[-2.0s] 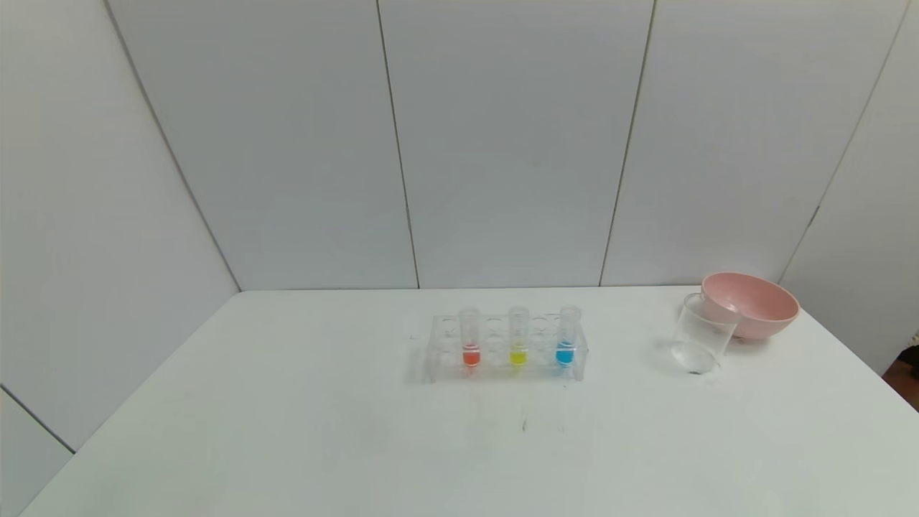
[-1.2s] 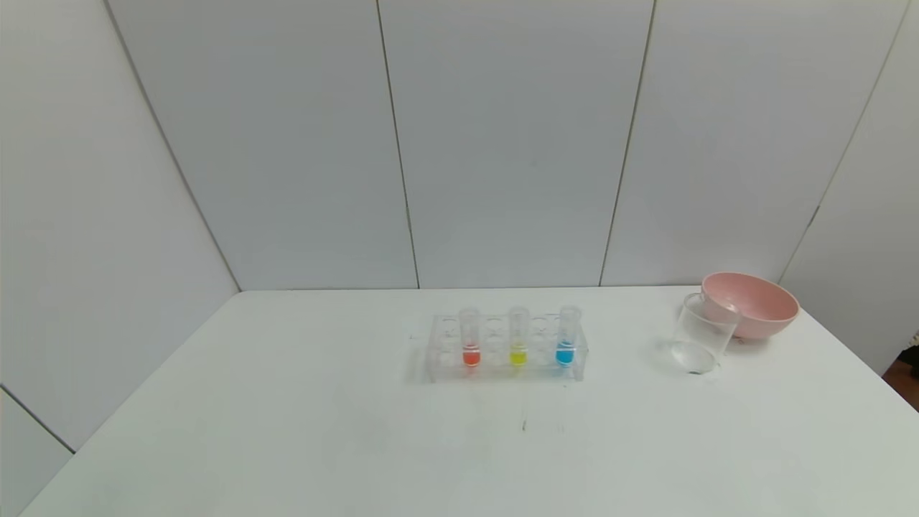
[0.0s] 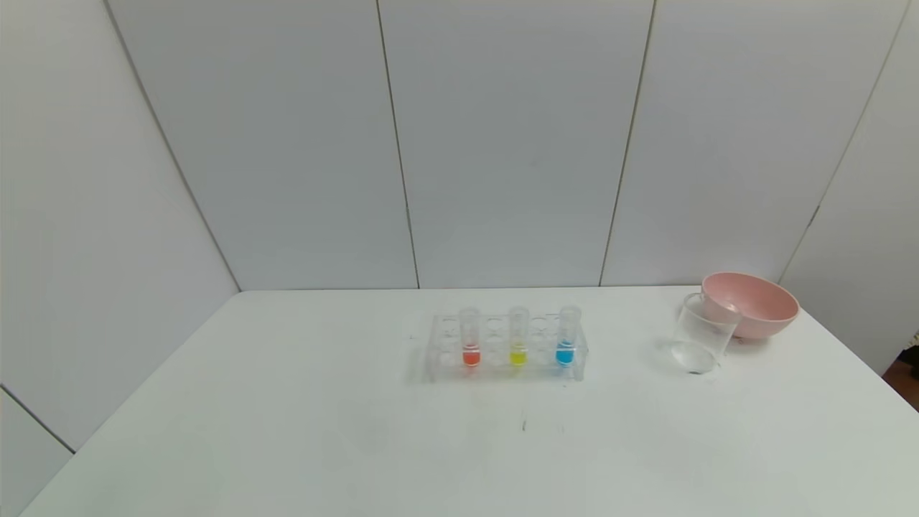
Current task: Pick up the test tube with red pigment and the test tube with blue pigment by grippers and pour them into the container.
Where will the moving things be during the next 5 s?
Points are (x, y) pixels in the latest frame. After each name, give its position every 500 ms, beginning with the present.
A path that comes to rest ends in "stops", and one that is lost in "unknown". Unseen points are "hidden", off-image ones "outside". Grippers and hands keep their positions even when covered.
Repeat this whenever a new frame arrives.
robot's right gripper: outside (871, 369) (727, 370) (594, 364) (511, 383) (484, 360) (472, 332) (475, 326) (474, 327) (474, 324) (472, 298)

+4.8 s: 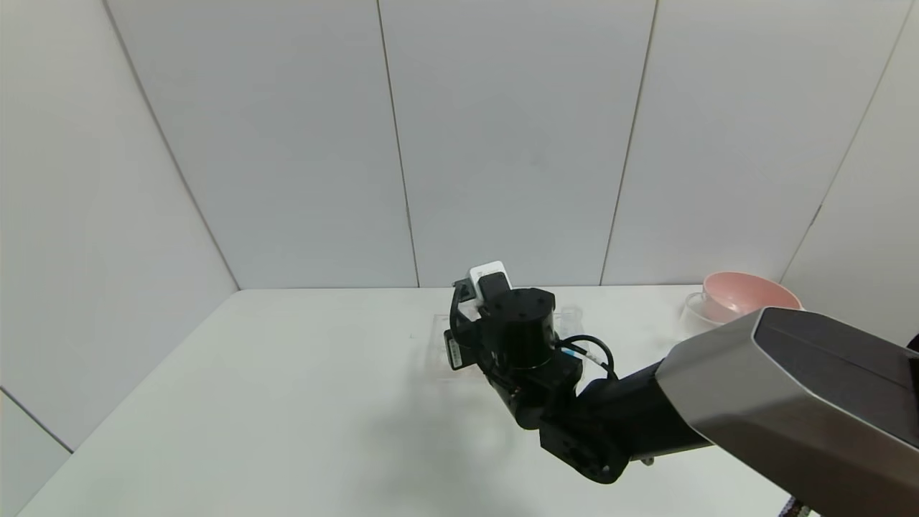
test tube with red pigment: hidden hidden hidden (578, 318) (717, 305) (769, 294) (798, 288) (797, 292) (784, 294) stops
robot's right gripper: (473, 311) (473, 283) (478, 298) (595, 304) (739, 287) (799, 262) (803, 275) (800, 274) (776, 281) (760, 284) (756, 284)

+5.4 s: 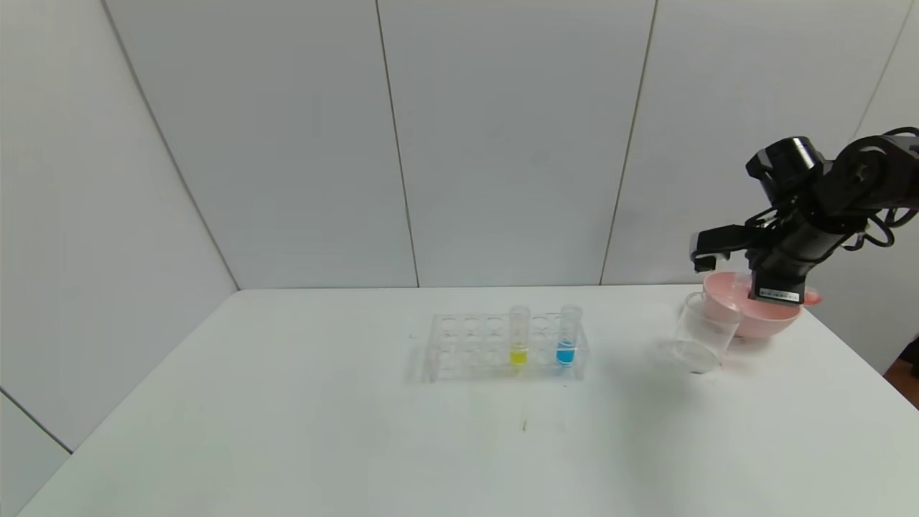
test tube with red pigment: (777, 289) (779, 283) (782, 278) (784, 272) (785, 269) (770, 274) (750, 280) (730, 269) (725, 245) (743, 246) (757, 253)
robot's right gripper: (759, 282) (758, 279) (760, 273) (762, 266) (763, 265) (764, 261) (742, 267) (727, 244) (731, 221) (764, 240) (779, 233)

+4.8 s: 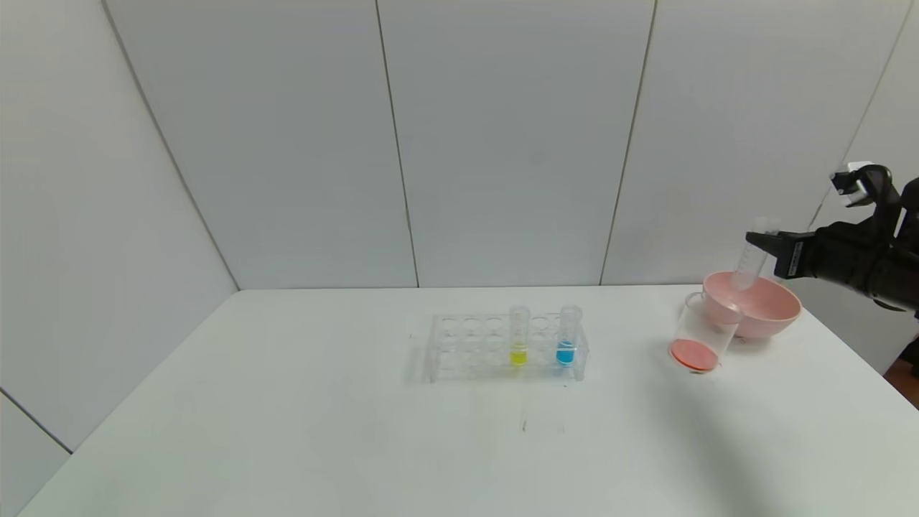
test tube with red pigment: (755, 253) (761, 254) (764, 259) (756, 283) (747, 310) hidden hidden hidden (747, 310) stops
robot's right gripper: (771, 239) (786, 230) (779, 244) (776, 246) (768, 251) (742, 274) (694, 302) (633, 324) (604, 343) (586, 328) (580, 320)

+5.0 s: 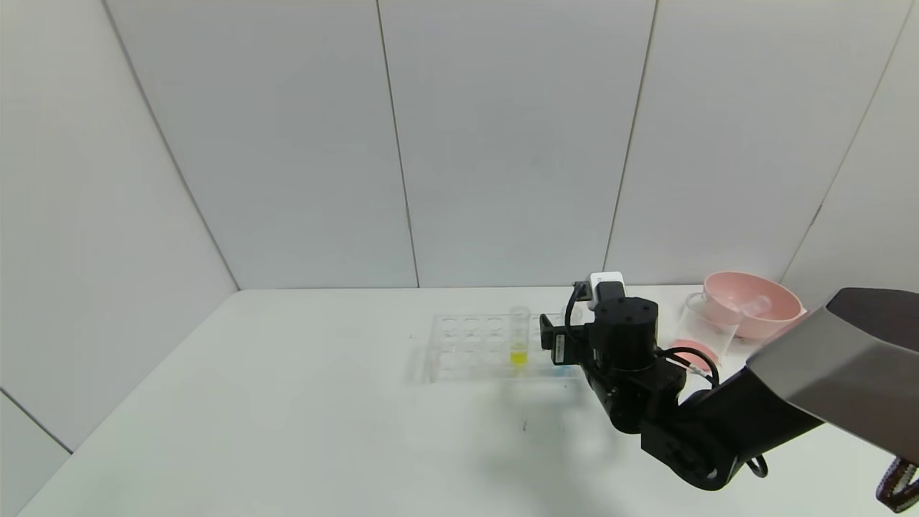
test tube with blue pigment: (567, 337) (567, 337) (567, 337) (567, 337) hidden hidden (595, 313) (686, 328) (780, 324) (795, 306) (803, 293)
robot's right gripper: (580, 320) (576, 319) (573, 319) (573, 318) (576, 296) (576, 287) (597, 291) (693, 308) (793, 302) (823, 288) (789, 276)

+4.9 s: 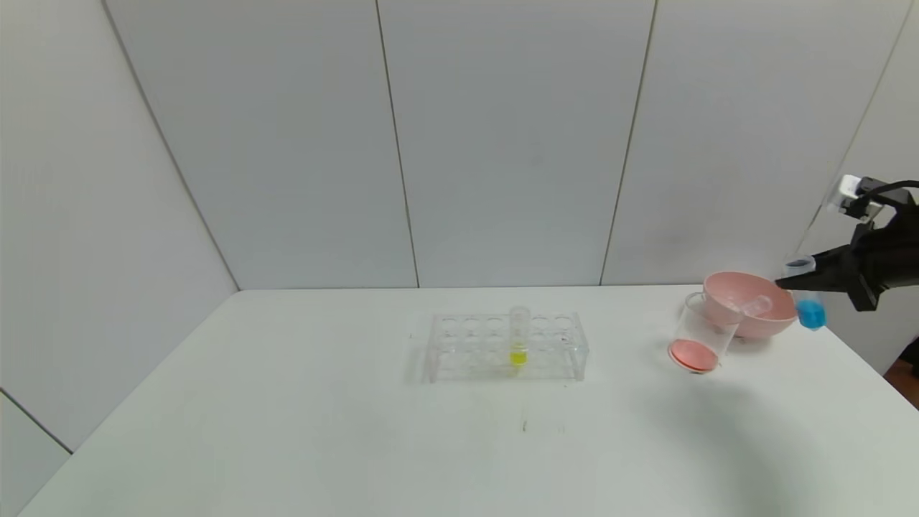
test tube with blue pigment: (806, 293) (797, 294) (788, 295) (780, 295) (784, 290) (784, 288) (780, 283) (783, 277) (785, 273) (775, 277) (747, 281)
robot's right gripper: (799, 275) (766, 280) (760, 287) (757, 287) (758, 286) (759, 283) (754, 282) (758, 277) (762, 270) (759, 271) (732, 274)

